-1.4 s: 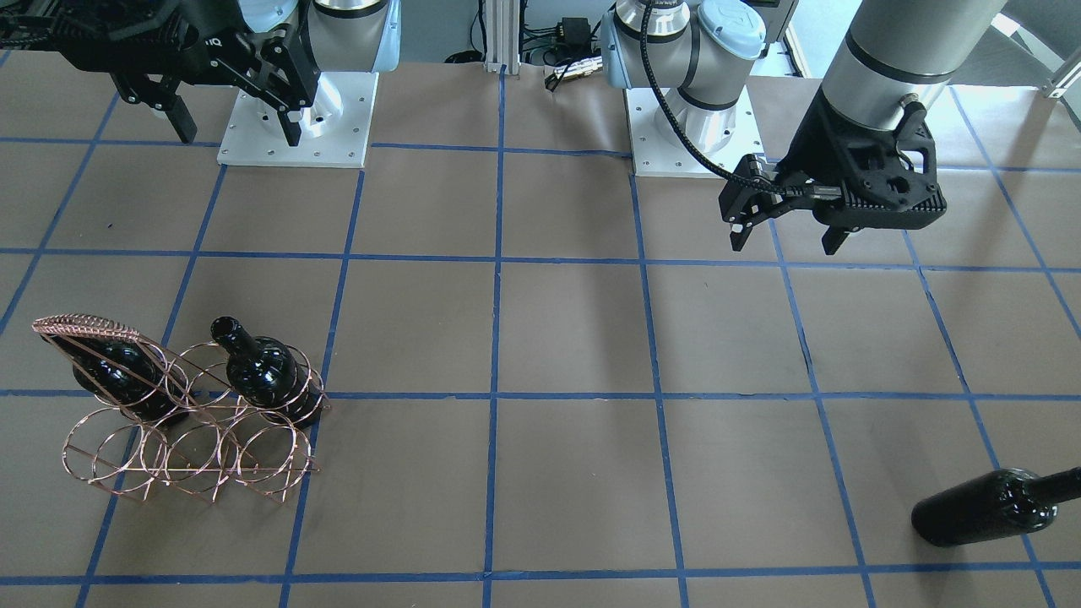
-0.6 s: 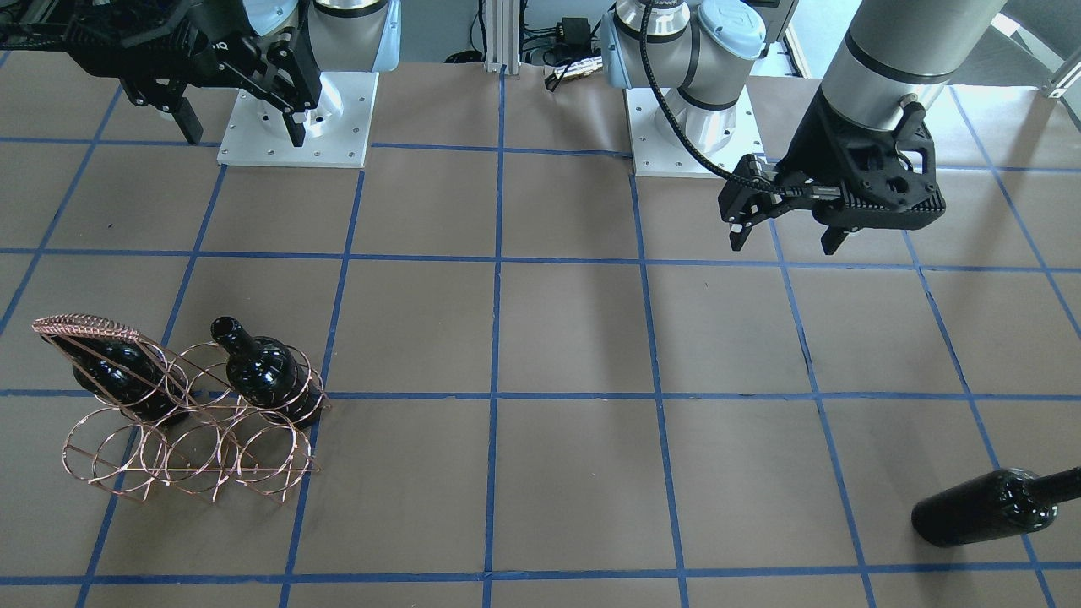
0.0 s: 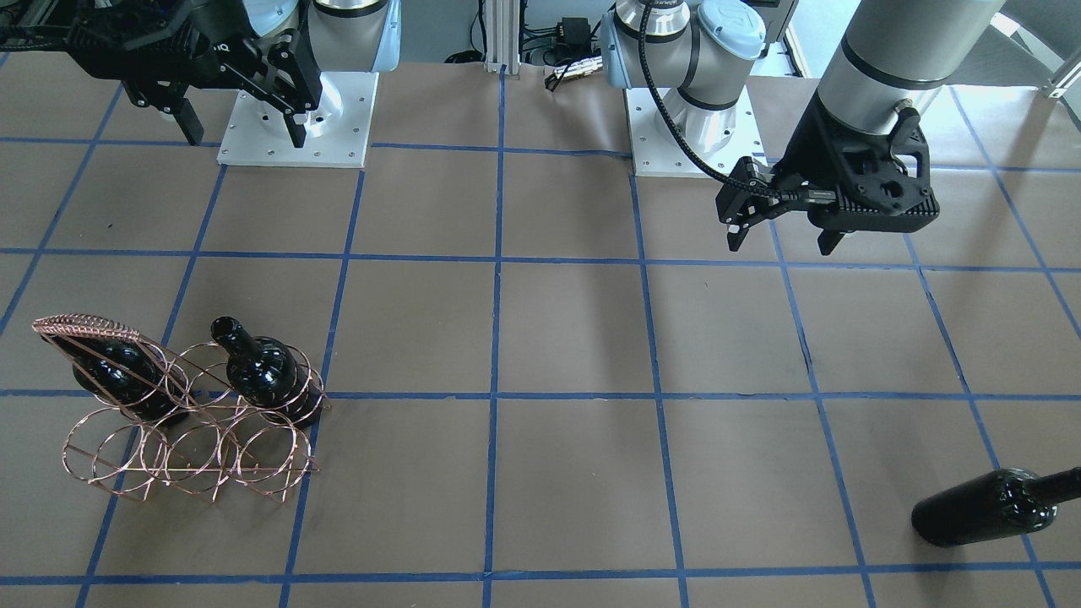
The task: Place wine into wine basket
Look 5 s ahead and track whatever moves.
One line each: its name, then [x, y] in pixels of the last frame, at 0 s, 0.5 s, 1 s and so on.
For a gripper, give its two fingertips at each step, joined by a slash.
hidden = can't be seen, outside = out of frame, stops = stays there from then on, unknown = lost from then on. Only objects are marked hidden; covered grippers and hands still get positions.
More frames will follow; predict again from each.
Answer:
robot's left gripper: [816, 251]/[735, 246] [823, 254]/[743, 250] [920, 263]/[837, 274] [1051, 328]/[967, 333] outside/[1040, 414] outside/[1055, 465] outside/[1031, 496] outside/[1033, 502] outside/[1036, 500] [1065, 495]/[1039, 495] [1069, 481]/[1043, 482]

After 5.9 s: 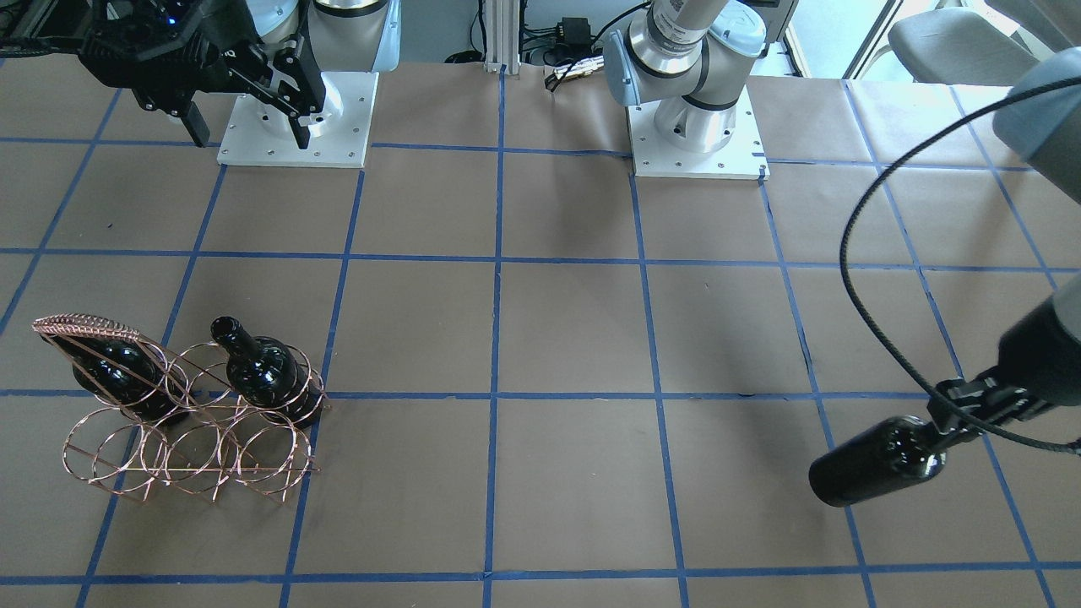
dark wine bottle: [888, 458] [797, 421] [706, 384] [615, 347] [601, 338] [594, 331] stops
robot's left gripper: [898, 416]/[872, 420] [732, 360]/[705, 364] [629, 326]/[603, 327] [630, 315]/[603, 317] [624, 315]/[598, 317] [609, 307]/[583, 308] [624, 298]/[578, 301] [661, 274]/[584, 280] [779, 280]/[700, 286] [916, 300]/[843, 313] [952, 292]/[877, 309]
robot's right gripper: [298, 135]/[199, 131] [298, 135]/[199, 131] [298, 135]/[199, 130] [298, 135]/[199, 130] [298, 135]/[200, 131] [298, 135]/[199, 130] [298, 135]/[200, 130] [298, 134]/[199, 130] [299, 135]/[201, 130] [328, 137]/[232, 131] [457, 165]/[370, 157]

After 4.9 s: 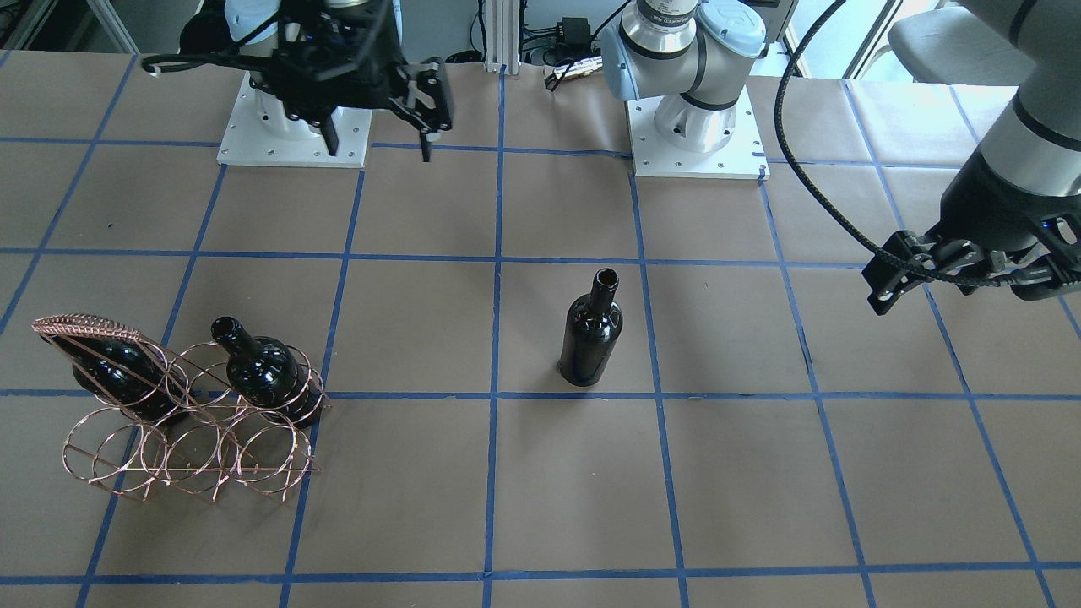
dark wine bottle: [591, 329] [591, 329] [591, 329] [591, 329] [591, 329] [591, 329] [592, 329] [571, 317] [533, 295] [459, 265] [315, 219]
robot's left gripper: [951, 293]/[876, 310] [961, 291]/[888, 309] [973, 289]/[901, 307] [973, 289]/[902, 307] [972, 289]/[901, 307] [972, 289]/[901, 307] [971, 289]/[900, 307] [970, 289]/[900, 307] [964, 282]/[893, 300] [894, 282]/[819, 288] [826, 253]/[747, 251]
robot's right gripper: [417, 154]/[328, 145] [564, 217]/[484, 211] [615, 258]/[538, 251] [622, 288]/[548, 279] [627, 310]/[553, 301] [626, 314]/[554, 305] [624, 311]/[571, 305] [608, 305]/[581, 302] [585, 263]/[557, 261] [480, 216]/[448, 215] [311, 149]/[276, 147]

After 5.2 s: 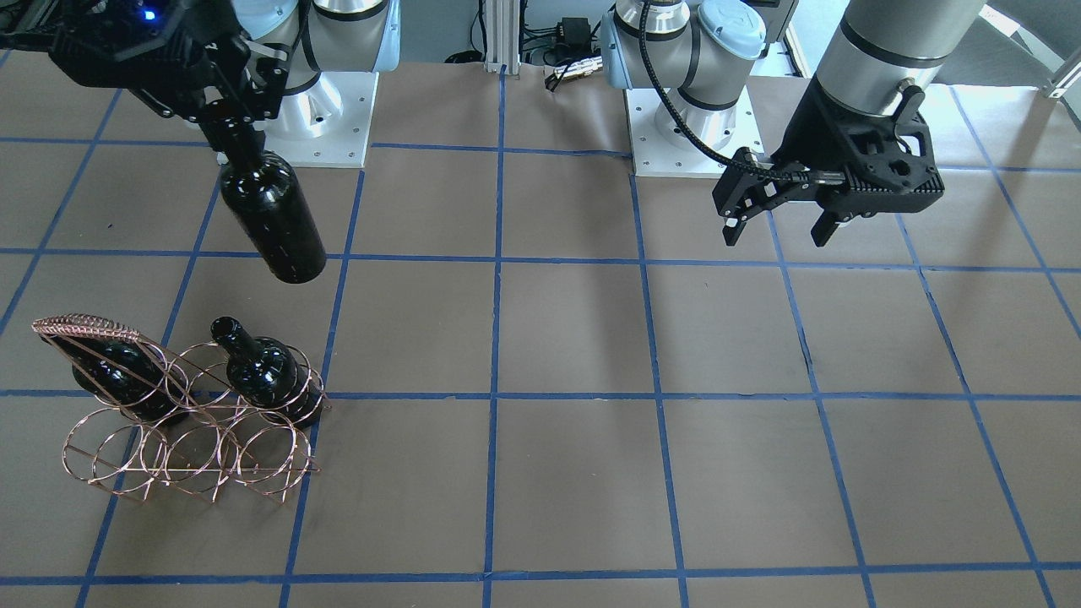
dark wine bottle: [267, 204] [236, 245] [204, 286] [173, 326] [171, 336] [172, 344] [176, 351] [181, 358] [186, 365] stops
robot's right gripper: [258, 136]/[222, 134] [146, 156]/[106, 156] [122, 218]/[83, 218] [115, 251]/[76, 251] [108, 257]/[69, 257] [108, 269]/[69, 270] [110, 281]/[72, 282] [126, 298]/[90, 300] [135, 317]/[101, 319] [138, 327]/[105, 327] [145, 330]/[112, 329]

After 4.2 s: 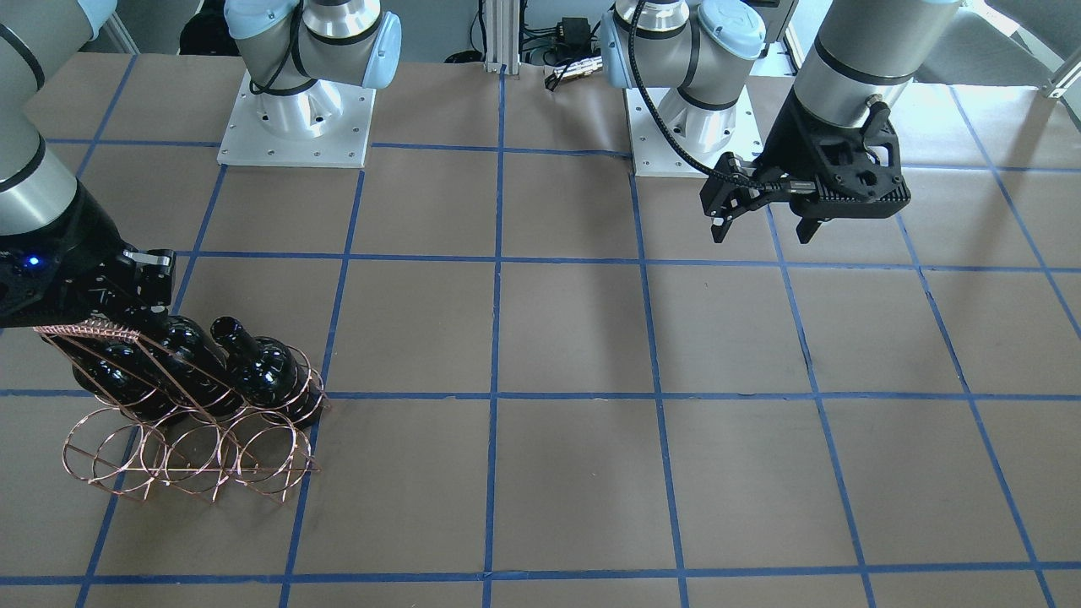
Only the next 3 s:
robot's right gripper: [134, 323]/[100, 324] [142, 328]/[109, 328] [143, 330]/[110, 328] [146, 281]/[51, 271] [236, 163]/[132, 158] [293, 133]/[191, 132] [290, 126]/[189, 124]

